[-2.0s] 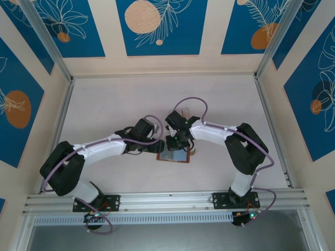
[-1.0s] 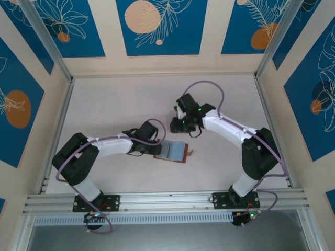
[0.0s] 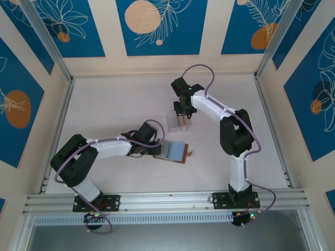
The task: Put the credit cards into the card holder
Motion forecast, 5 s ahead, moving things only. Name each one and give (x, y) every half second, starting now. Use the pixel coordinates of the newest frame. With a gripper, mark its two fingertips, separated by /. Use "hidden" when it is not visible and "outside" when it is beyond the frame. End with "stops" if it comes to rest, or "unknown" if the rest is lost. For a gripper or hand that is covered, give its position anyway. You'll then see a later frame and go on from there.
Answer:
brown card holder with blue sleeves: (171, 151) (171, 151) (171, 151) (171, 152) (171, 153) (170, 155) (168, 157) (166, 159) stops
gold credit card: (185, 118) (183, 119) (183, 119) (179, 128) (176, 137) (173, 143) (171, 146) (168, 149) (168, 151) (167, 154) (166, 157)
robot's left gripper: (153, 149)/(159, 150) (153, 149)/(159, 150) (153, 149)/(159, 150) (153, 150)/(159, 150) (154, 153)/(160, 153) (152, 159)/(158, 159) (150, 160)/(155, 160) stops
robot's right gripper: (181, 113)/(184, 112) (180, 115)/(183, 115) (184, 115)/(184, 115) (186, 109)/(186, 109) (182, 124)/(182, 124) (173, 142)/(173, 142) (169, 146)/(170, 146) (169, 145)/(170, 145) (171, 149)/(171, 149) (171, 153)/(171, 153) (172, 158)/(172, 158)

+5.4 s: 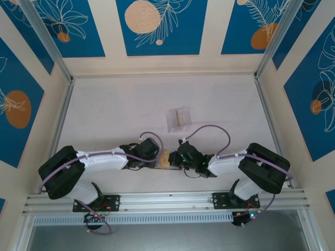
gold credit card: (165, 158) (160, 158) (157, 157) stops
robot's left gripper: (149, 159)/(152, 160) (148, 159)/(152, 159) (143, 157)/(148, 157) (144, 159)/(146, 159) stops
robot's right gripper: (170, 157)/(170, 157) (163, 156)/(163, 156) (162, 155)/(162, 155) (161, 156)/(161, 156) (163, 155)/(166, 155) (160, 150)/(160, 150) (164, 157)/(164, 157) (161, 157)/(162, 157) (165, 148)/(169, 146) (167, 152)/(172, 150) (168, 151)/(169, 151)

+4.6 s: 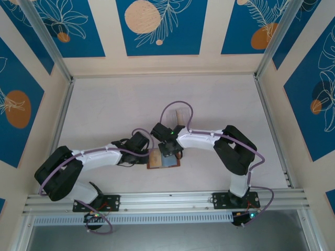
robot's right gripper: (168, 152)/(171, 150) (169, 151)/(169, 151) (163, 150)/(163, 150) (158, 150)/(160, 149) (161, 148)/(166, 147) (168, 146)/(172, 145) (169, 147)/(170, 146) stops

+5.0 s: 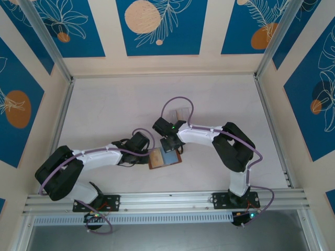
robot's left gripper: (144, 159)/(146, 159) (144, 159)/(147, 159) (144, 159)/(147, 159) (144, 159)/(147, 159) (145, 159)/(147, 159) (144, 159)/(148, 159) (137, 161)/(144, 161) (141, 162)/(150, 161) (146, 157)/(154, 157) stops
robot's right gripper: (171, 146)/(172, 145) (169, 148)/(171, 147) (165, 150)/(169, 148) (156, 149)/(162, 148) (160, 155)/(161, 154) (151, 155)/(157, 154) (148, 155)/(154, 155) (150, 149)/(156, 150) (161, 137)/(166, 137) (177, 114)/(180, 114) (174, 107)/(176, 106)

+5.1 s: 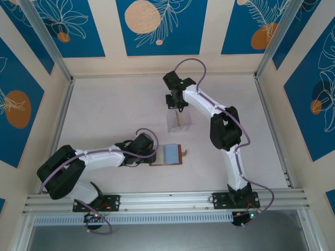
robot's right gripper: (173, 106)/(176, 106) (175, 108)/(177, 108) (176, 108)/(177, 108) (176, 108)/(176, 108) (178, 107)/(178, 107) (181, 107)/(181, 107) (184, 109)/(185, 109) (188, 112)/(189, 112) (191, 116)/(193, 116) (190, 114)/(192, 114) (189, 117)/(191, 118)

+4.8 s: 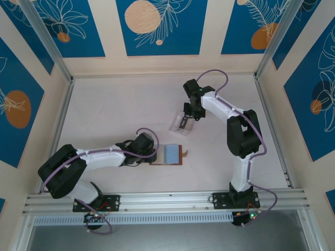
robot's right gripper: (190, 117)/(192, 117) (188, 118)/(190, 118) (188, 118)/(189, 118) (186, 118)/(187, 118) (184, 117)/(185, 118) (183, 117)/(184, 117) (183, 117)/(184, 117) (184, 118)/(187, 119) stops

